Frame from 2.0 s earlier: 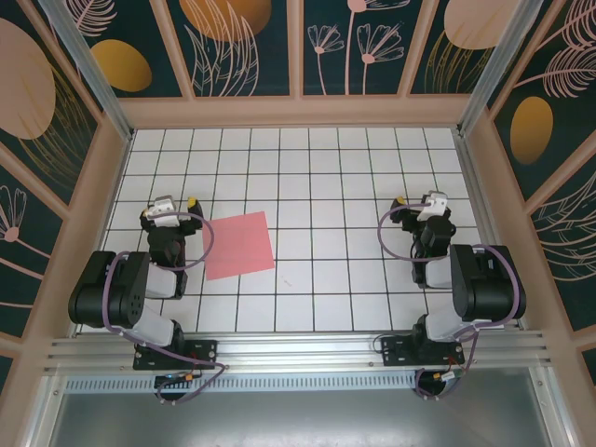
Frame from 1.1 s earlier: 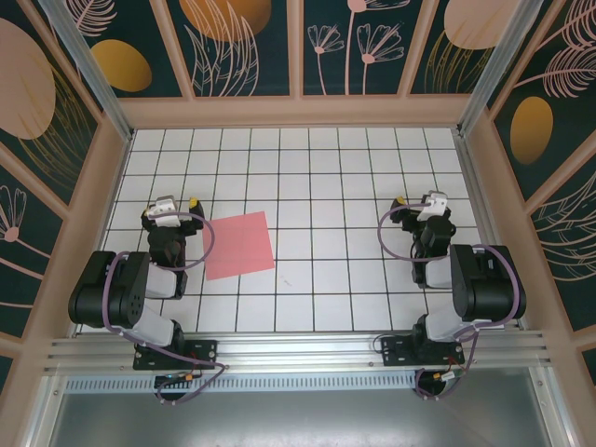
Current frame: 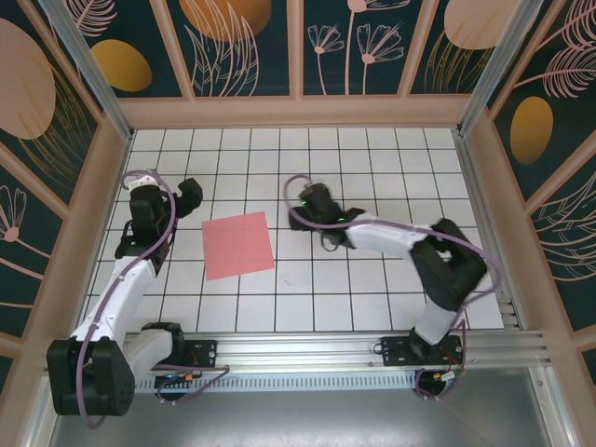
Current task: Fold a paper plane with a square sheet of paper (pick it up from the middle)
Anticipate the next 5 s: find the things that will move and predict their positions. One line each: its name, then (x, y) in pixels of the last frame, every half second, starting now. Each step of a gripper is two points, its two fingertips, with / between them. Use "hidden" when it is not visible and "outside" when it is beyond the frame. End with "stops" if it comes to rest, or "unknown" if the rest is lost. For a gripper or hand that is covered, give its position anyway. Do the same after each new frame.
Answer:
pink square paper sheet: (237, 245) (237, 244) (282, 241) (308, 239) (308, 239) (308, 239) (308, 239) (301, 241) (291, 239) (285, 238) (289, 242)
robot's left gripper: (163, 200)/(191, 184) (158, 209)/(186, 191) (157, 209)/(186, 192) (157, 209)/(186, 192) (159, 209)/(187, 192) (159, 210)/(188, 193) (160, 210)/(188, 193) (164, 210)/(192, 194) (204, 222)/(223, 210) (246, 231)/(259, 223) (277, 236)/(279, 234)
robot's right gripper: (297, 214)/(323, 211) (252, 238)/(276, 228) (301, 232)/(325, 220) (306, 218)/(336, 211) (294, 235)/(325, 230) (296, 239)/(325, 233) (297, 239)/(324, 234) (299, 236)/(314, 234) (281, 230)/(289, 231) (287, 234)/(294, 236) (290, 238)/(297, 240)

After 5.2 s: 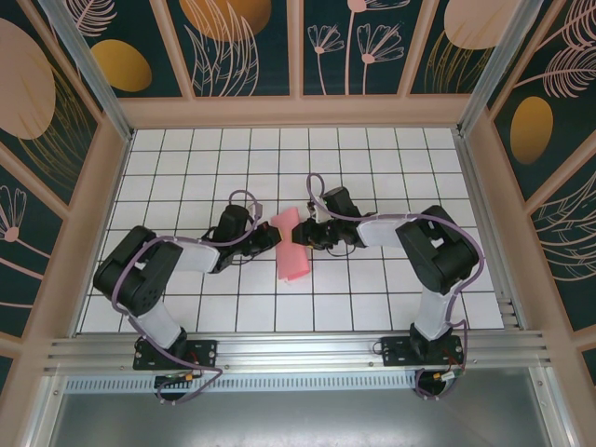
pink square paper sheet: (291, 244) (293, 249) (294, 249) (297, 249) (301, 249) stops
robot's right gripper: (291, 239)/(298, 242) (294, 243)/(305, 247) (290, 244)/(312, 246) (298, 250)/(311, 251) (304, 250)/(312, 251) (306, 251)/(313, 251) stops

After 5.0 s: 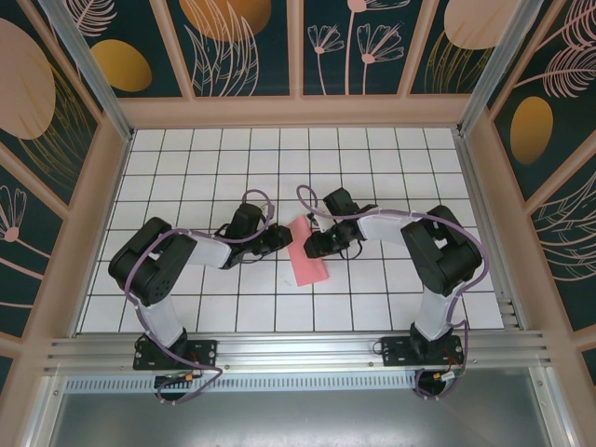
robot's right gripper: (307, 254)/(315, 252) (307, 254)/(315, 252) (304, 253)/(315, 251) (310, 227)/(319, 227) (304, 246)/(309, 246) (308, 257)/(314, 257) (312, 262)/(317, 263) (320, 274)/(326, 275) (307, 243)/(312, 244) (310, 248)/(314, 249) (309, 241)/(314, 242)

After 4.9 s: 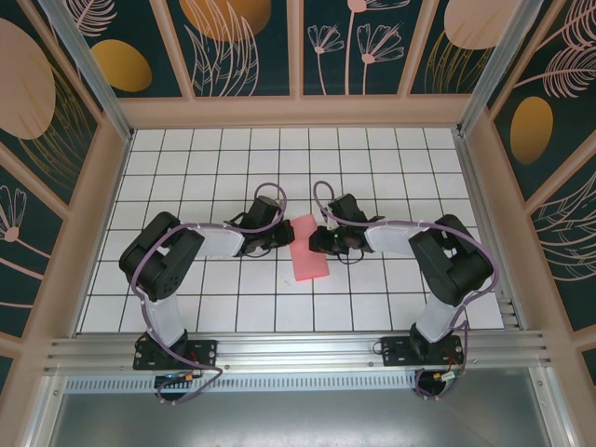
robot's right gripper: (311, 246)/(315, 247) (311, 238)/(314, 238) (307, 227)/(311, 228) (308, 227)/(312, 227) (309, 220)/(312, 220) (312, 212)/(315, 213) (313, 207)/(316, 208) (312, 241)/(315, 242) (318, 247)/(322, 247) (319, 256)/(322, 256) (317, 246)/(320, 246)

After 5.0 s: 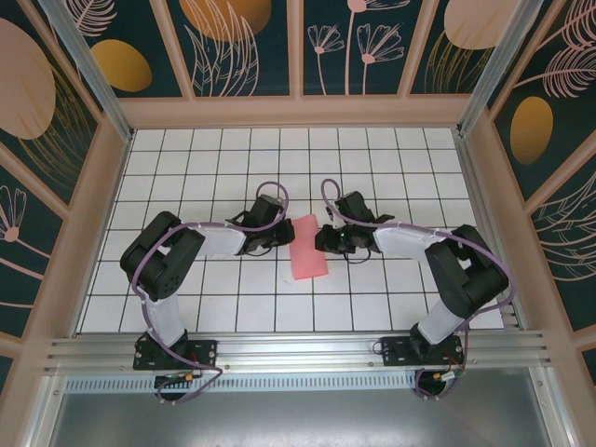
pink square paper sheet: (306, 247) (306, 247) (299, 250) (295, 253) stops
robot's left gripper: (290, 234)/(291, 234) (290, 234)/(291, 233) (295, 223)/(299, 222) (301, 234)/(303, 234) (300, 232)/(301, 232) stops
robot's right gripper: (316, 245)/(320, 246) (319, 258)/(322, 259) (313, 262)/(316, 262) (307, 265)/(310, 265) (306, 266)/(309, 266) (306, 266)/(309, 266) (304, 262)/(307, 262) (299, 254)/(302, 255) (306, 268)/(309, 268) (311, 278)/(314, 278) (306, 262)/(308, 263)

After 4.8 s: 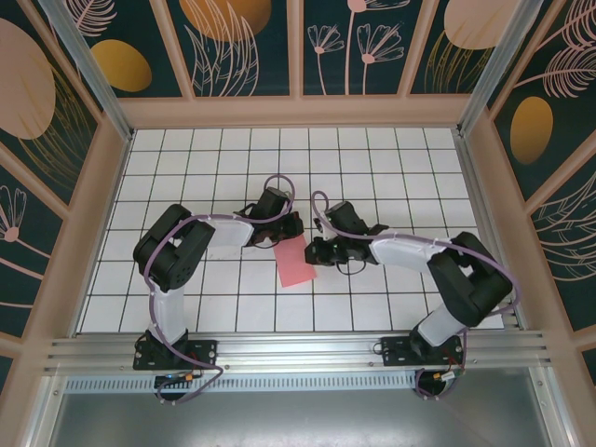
robot's left gripper: (300, 228)/(301, 228) (301, 230)/(302, 229) (306, 235)/(307, 235) (305, 240)/(306, 239) (306, 238)/(307, 237) (306, 233)/(307, 233) (299, 221)/(300, 221) stops
robot's right gripper: (306, 259)/(308, 259) (307, 264)/(309, 264) (307, 264)/(309, 265) (307, 265)/(309, 265) (308, 265)/(310, 265) (308, 266)/(311, 266) (309, 266)/(311, 266) (309, 266)/(311, 266) (299, 243)/(303, 243) (301, 241)/(305, 242) (310, 258)/(313, 258)

